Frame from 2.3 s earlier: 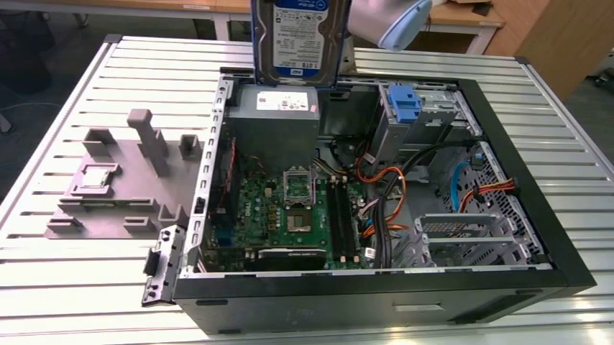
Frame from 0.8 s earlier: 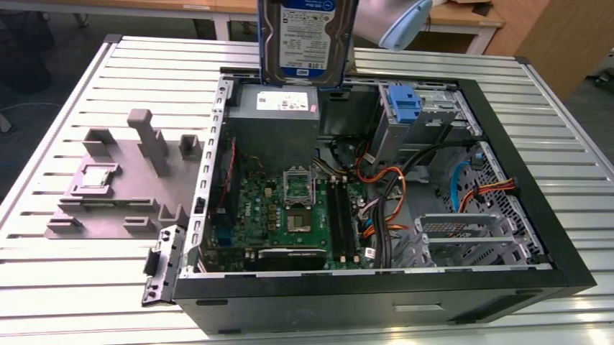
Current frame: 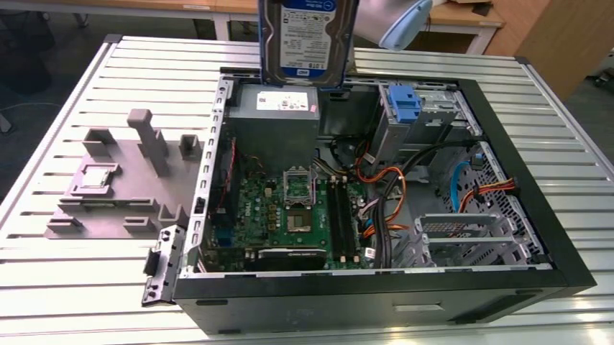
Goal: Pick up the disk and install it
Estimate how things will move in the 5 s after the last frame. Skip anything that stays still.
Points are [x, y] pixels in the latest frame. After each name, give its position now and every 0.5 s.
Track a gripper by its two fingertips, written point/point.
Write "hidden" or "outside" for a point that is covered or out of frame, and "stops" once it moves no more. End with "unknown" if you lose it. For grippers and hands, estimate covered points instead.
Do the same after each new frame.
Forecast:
hard disk in blue caddy: [308, 32] [310, 33] [311, 35] [312, 38] [314, 40] [317, 42] [320, 44] stops
gripper: outside/[280, 2] outside/[282, 3] outside/[283, 5] outside/[283, 8] outside/[287, 9] outside/[292, 11] [294, 2]/[293, 13] [294, 2]/[293, 14] [294, 2]/[293, 14] [295, 3]/[293, 14] [295, 7]/[293, 19]

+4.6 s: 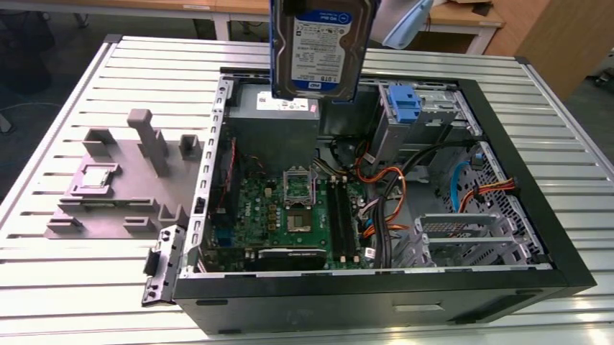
hard disk in blue caddy: [320, 45] [322, 48] [323, 52] [323, 55] [324, 56] [324, 57] [325, 59] [326, 62] [329, 65] [332, 68] [335, 72]
gripper: [295, 3]/[293, 15] [295, 8]/[293, 20] [295, 11]/[293, 23] [295, 13]/[294, 26] [295, 15]/[294, 28] [295, 17]/[294, 30] [295, 20]/[294, 34] [295, 21]/[294, 36] [296, 22]/[294, 36] [296, 27]/[294, 42] [298, 34]/[297, 50]

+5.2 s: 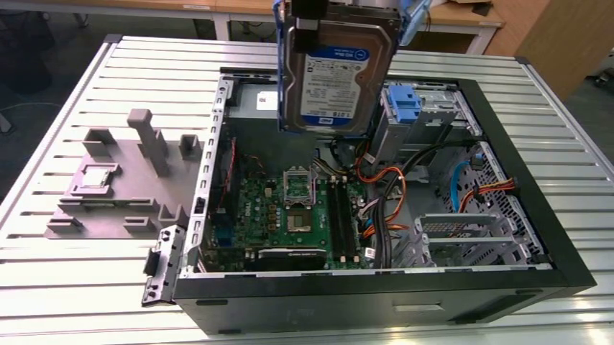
hard disk in blue caddy: [336, 73] [352, 75] [357, 77] [358, 79] [360, 82] [361, 86] [366, 89] [374, 92] [383, 93] [390, 96] [393, 100]
gripper: [308, 36]/[307, 52] [324, 38]/[324, 54] [327, 39]/[328, 55] [329, 43]/[330, 59] [330, 48]/[331, 65] [330, 52]/[332, 69] [333, 55]/[335, 72] [344, 57]/[346, 74] [355, 58]/[358, 75] [360, 61]/[364, 79] [363, 67]/[367, 85]

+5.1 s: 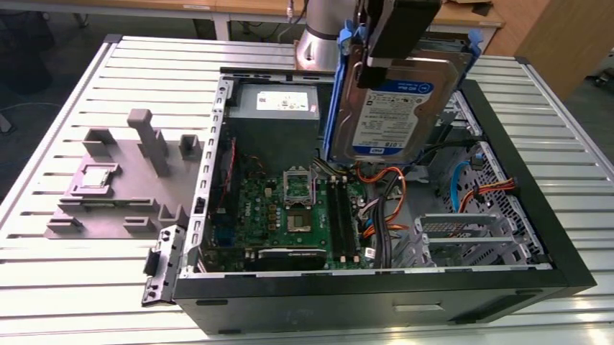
hard disk in blue caddy: [393, 101] [398, 105] [400, 107] [401, 109] [402, 110] [410, 115] [418, 120] [427, 124] [437, 126] [444, 130] [452, 135]
gripper: [364, 68]/[367, 86] [367, 73]/[370, 91] [368, 75]/[372, 94] [368, 75]/[372, 94] [370, 76]/[373, 95] [374, 82]/[379, 102] [384, 88]/[388, 108] [397, 91]/[402, 112] [408, 94]/[414, 114] [415, 98]/[421, 119] [423, 103]/[431, 124]

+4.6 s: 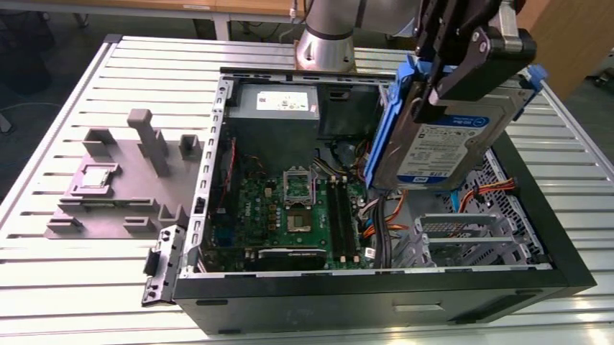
hard disk in blue caddy: [445, 131] [454, 135] [461, 141] [468, 147] [475, 151] [478, 154] [481, 157] [485, 159] [489, 161] [494, 164] [497, 166]
gripper: [416, 99]/[423, 120] [425, 104]/[433, 125] [433, 109]/[441, 130] [439, 114]/[448, 136] [445, 119]/[454, 141] [450, 121]/[459, 143] [452, 124]/[462, 146] [458, 127]/[467, 149] [463, 130]/[473, 152] [468, 133]/[478, 155] [473, 135]/[483, 157]

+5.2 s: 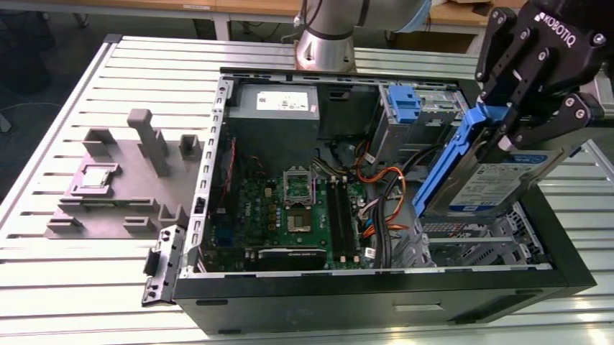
hard disk in blue caddy: [499, 167] [504, 169] [507, 173] [508, 177] [507, 179] [506, 182] [505, 184] [504, 186] [502, 188] stops
gripper: [476, 136]/[486, 158] [482, 139]/[493, 161] [486, 143]/[497, 165] [486, 147]/[497, 169] [484, 150]/[496, 172] [484, 152]/[495, 175] [484, 155]/[495, 177] [484, 157]/[495, 180] [483, 160]/[493, 183] [481, 163]/[491, 185] [479, 165]/[490, 187]

